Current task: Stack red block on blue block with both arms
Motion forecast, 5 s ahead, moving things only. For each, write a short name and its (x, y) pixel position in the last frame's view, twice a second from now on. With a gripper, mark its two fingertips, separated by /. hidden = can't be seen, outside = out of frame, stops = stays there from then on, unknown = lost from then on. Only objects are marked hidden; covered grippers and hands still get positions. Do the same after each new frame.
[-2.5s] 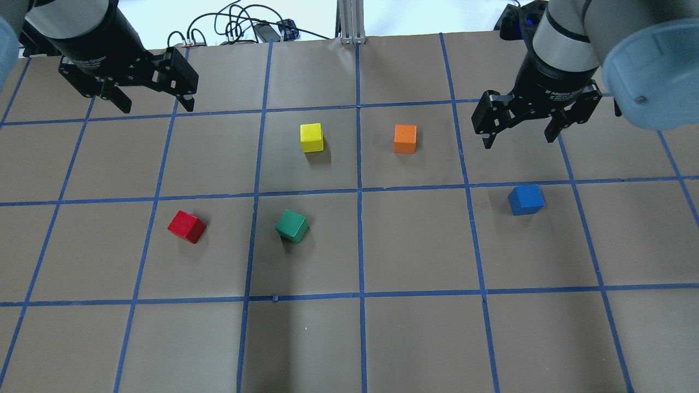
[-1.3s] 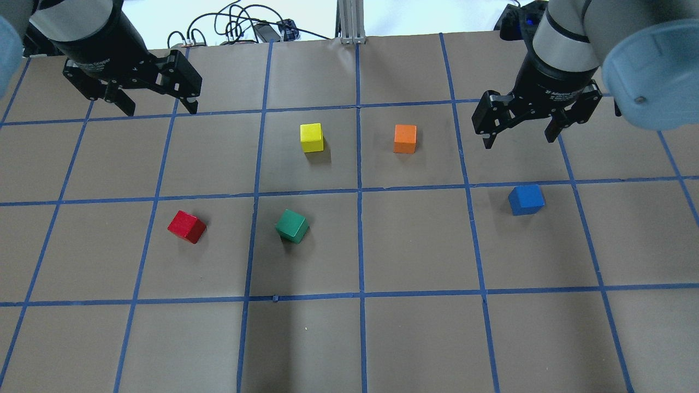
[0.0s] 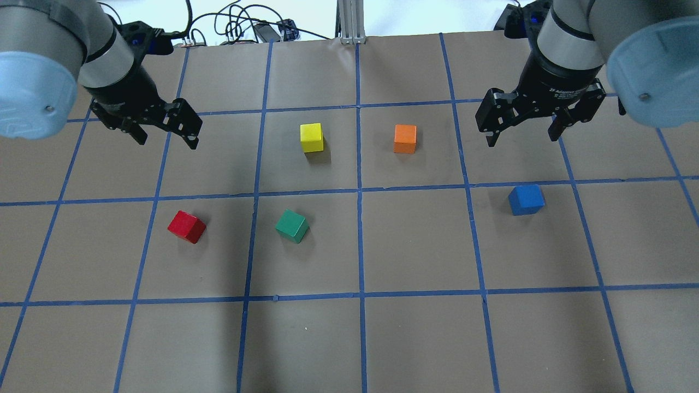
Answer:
red block: (187, 227) (187, 227) (187, 227) (190, 221) (196, 214) (264, 178) (316, 173) (341, 179) (349, 182) (358, 185) (360, 186)
robot's left gripper: (137, 157)/(183, 162) (161, 207)/(199, 214) (164, 221)/(200, 228) (170, 222)/(202, 230) (186, 212)/(206, 216) (248, 174)/(271, 175) (311, 170)/(335, 169) (332, 182)/(355, 181) (330, 174)/(368, 173) (280, 138)/(321, 136) (188, 101)/(238, 105)

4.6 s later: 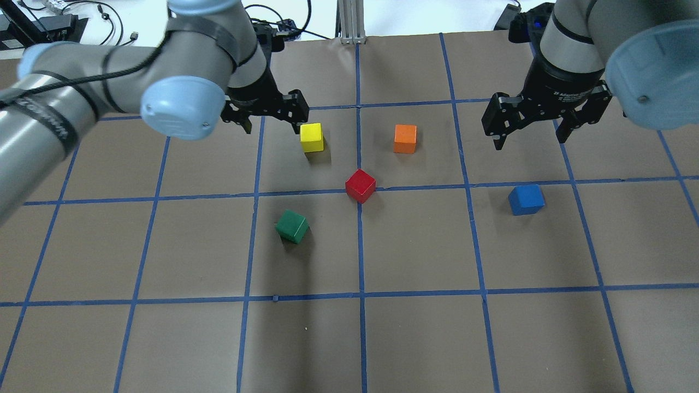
red block: (360, 186) (360, 186) (360, 186) (360, 186) (360, 186) (360, 186) (360, 186) (360, 186) (360, 186) (361, 182) (368, 173)
robot's left gripper: (252, 130)/(296, 129) (171, 92)/(224, 96) (159, 94)/(212, 101) (156, 95)/(210, 102) stops
robot's right gripper: (499, 145)/(556, 140) (489, 144)/(546, 139) (429, 136)/(481, 142) (379, 143)/(422, 161) (359, 156)/(395, 175) (350, 162)/(384, 181) (348, 164)/(381, 183) (350, 172)/(382, 190) (350, 175)/(381, 192) (348, 181)/(367, 192) (355, 170)/(375, 180)

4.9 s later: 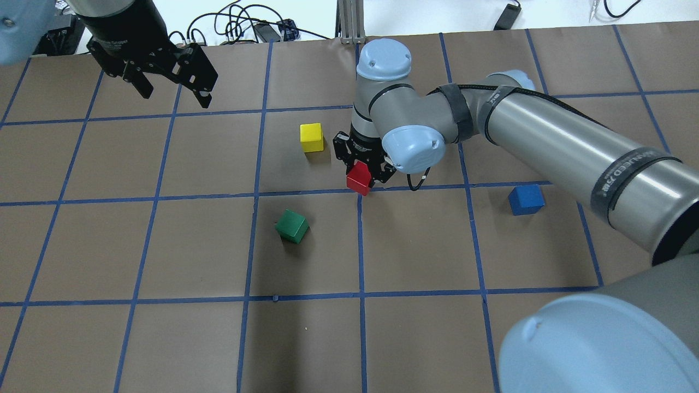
red block: (362, 178) (412, 147) (503, 130) (546, 146) (545, 163) (540, 178) (538, 185) (536, 190) stops
robot's right gripper: (352, 173)/(372, 184) (397, 143)/(422, 150) (487, 129)/(516, 132) (536, 144)/(565, 144) (532, 162)/(559, 161) (529, 180)/(554, 178) (528, 184)/(553, 182) (525, 191)/(550, 189) (525, 191)/(550, 189) (524, 191)/(552, 189) (522, 184)/(562, 182)

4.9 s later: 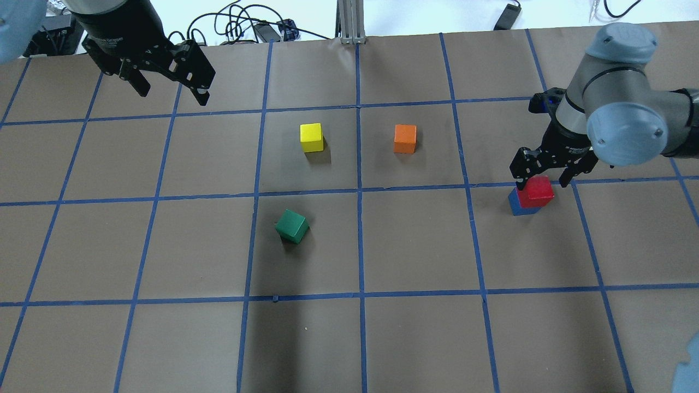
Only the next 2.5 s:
robot's right gripper: (521, 187)/(559, 184) (532, 163)/(579, 160) (536, 124)/(591, 119) (506, 120)/(565, 114) (486, 129)/(544, 121) (484, 141)/(542, 132)

